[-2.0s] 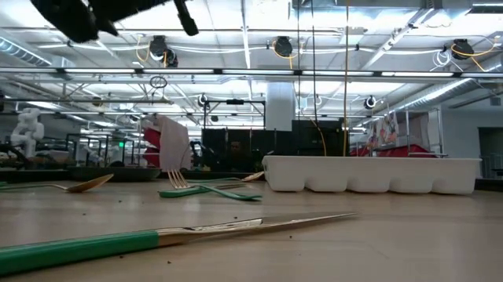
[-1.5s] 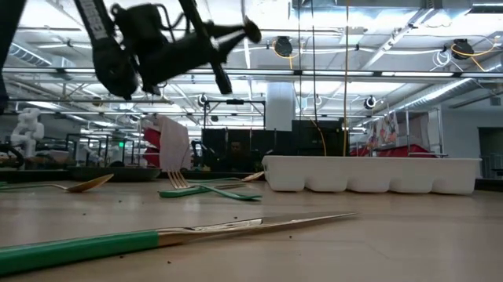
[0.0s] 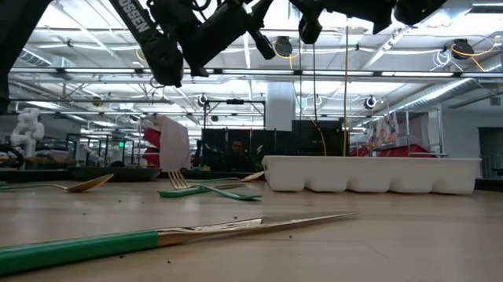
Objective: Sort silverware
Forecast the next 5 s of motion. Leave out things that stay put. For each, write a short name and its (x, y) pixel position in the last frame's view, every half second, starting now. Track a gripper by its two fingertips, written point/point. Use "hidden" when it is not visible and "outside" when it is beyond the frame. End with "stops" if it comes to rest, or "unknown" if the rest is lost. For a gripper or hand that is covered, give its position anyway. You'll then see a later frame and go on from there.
green-handled gold spoon: hidden hidden hidden hidden hidden (280, 4) (306, 49) (310, 103) (326, 116) (315, 132) (308, 144)
robot's left gripper: outside outside outside outside outside (279, 22)/(271, 8) (275, 74)/(272, 60) (252, 53)/(247, 40) (214, 39)/(211, 26) (210, 44)/(207, 31) (210, 44)/(207, 31)
robot's right gripper: outside outside outside outside outside outside (293, 51)/(293, 51) (297, 108)/(297, 108) (316, 114)/(316, 114) (300, 136)/(300, 136) (294, 153)/(294, 153)

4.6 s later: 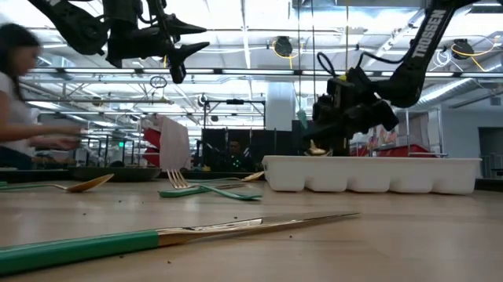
green-handled gold spoon: (312, 136) (307, 146) (307, 148) (306, 154) (307, 159) (310, 162) hidden hidden hidden hidden hidden
white cutlery tray: (371, 174) (371, 174) (371, 174) (372, 174) (379, 174) (393, 175) (402, 175) stops
robot's left gripper: (210, 44)/(207, 31) (210, 44)/(207, 31) (209, 44)/(207, 31) (209, 43)/(207, 30) (209, 43)/(206, 29) (209, 42)/(206, 29) (209, 43)/(206, 30) (211, 61)/(210, 49) (213, 119)/(219, 113) (221, 157)/(228, 156) (219, 172)/(225, 172)
robot's right gripper: (298, 141)/(298, 141) (295, 154)/(295, 154) (297, 157)/(297, 158) (297, 158)/(298, 165) (296, 154)/(299, 166) (306, 156)/(311, 165) (321, 163)/(327, 167) (325, 139)/(329, 140) (339, 76)/(343, 77) (357, 82)/(360, 82) (356, 81)/(359, 83)

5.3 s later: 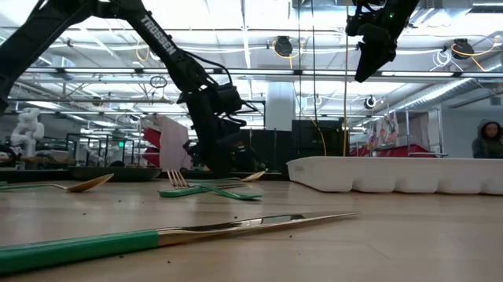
green-handled gold spoon: (230, 178) (233, 178) (233, 178) (243, 156) (254, 135) (277, 98) (298, 109) (320, 122) (339, 139) (343, 149) (340, 154)
robot's left gripper: (219, 181)/(226, 180) (235, 163)/(241, 162) (231, 170)/(238, 170) (227, 186)/(228, 186) (223, 170)/(223, 170) (268, 105)/(268, 105) (306, 89)/(306, 89) (312, 126)/(312, 127) (333, 134)/(333, 134) (346, 148)/(346, 149) (334, 155)/(333, 155)
robot's right gripper: (356, 81)/(359, 83) (356, 81)/(359, 83) (356, 81)/(358, 83) (359, 82)/(361, 84) (364, 80)/(367, 81) (381, 64)/(385, 65) (384, 61)/(388, 63) (383, 61)/(388, 63) (384, 61)/(389, 64) stops

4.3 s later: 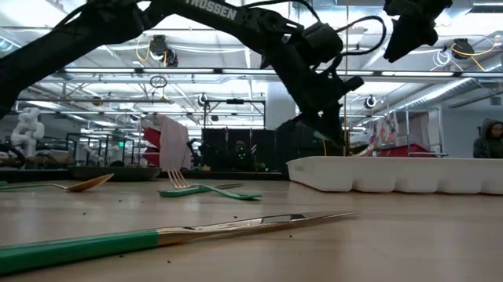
green-handled gold spoon: (345, 146) (341, 152) (340, 154) (340, 154) (341, 154) (336, 157) (335, 157) (342, 150) (344, 150) (336, 156) (332, 155)
robot's left gripper: (341, 145)/(340, 146) (339, 152)/(338, 153) (334, 155)/(333, 155) (334, 155)/(332, 156) (340, 153)/(337, 155) (332, 157)/(329, 158) (334, 155)/(331, 157) (341, 152)/(338, 154) (336, 150)/(333, 151) (326, 158)/(323, 159) (337, 153)/(335, 154)
robot's right gripper: (384, 60)/(389, 63) (387, 59)/(391, 62) (387, 59)/(391, 62) (387, 59)/(392, 62) (386, 57)/(390, 61) (386, 55)/(390, 61) (383, 66)/(386, 74) (383, 62)/(386, 71) stops

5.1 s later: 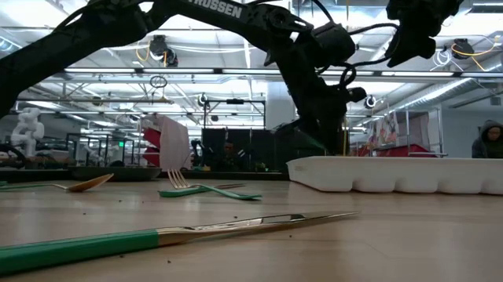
green-handled gold spoon: hidden hidden hidden hidden hidden hidden hidden hidden hidden (412, 54) (406, 32)
robot's left gripper: (335, 153)/(331, 154) (341, 147)/(330, 155) (277, 50)/(276, 47) (206, 23)/(204, 12) (202, 35)/(205, 22) (201, 38)/(202, 27) (201, 38)/(202, 28) (201, 45)/(202, 35) (202, 45)/(204, 37) (215, 36)/(219, 26) (219, 32)/(223, 23)
robot's right gripper: (385, 58)/(388, 67) (385, 58)/(388, 67) (390, 54)/(394, 62) (429, 74)/(432, 85) (457, 115)/(471, 129) outside outside outside outside (419, 72)/(419, 72) (391, 11)/(391, 11)

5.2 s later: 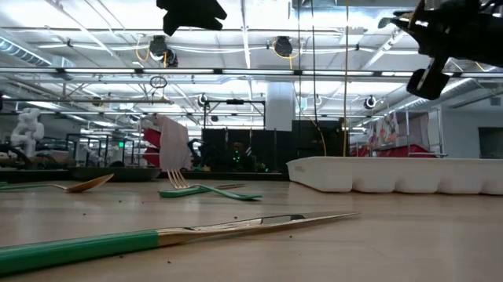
green-handled gold spoon: (402, 18) (372, 86) (362, 63) (358, 45) (327, 17) (326, 11) (324, 5) (326, 4) (322, 25) (318, 57) (323, 92)
robot's left gripper: (222, 30)/(226, 20) (234, 37)/(240, 28) (296, 43)/(297, 27) (315, 29)/(309, 14) (329, 24)/(323, 8) (327, 7)/outside (327, 4)/outside outside (322, 11)/(322, 10) (316, 49)/(316, 49) (328, 86)/(328, 86)
robot's right gripper: (393, 15)/(393, 15) (359, 89)/(359, 89) (354, 67)/(354, 67) (348, 48)/(348, 48) (318, 17)/(318, 17) (315, 3)/(315, 3) (316, 1)/(316, 1) outside (314, 10)/(311, 19) (316, 42)/(314, 58) (358, 53)/(360, 68)

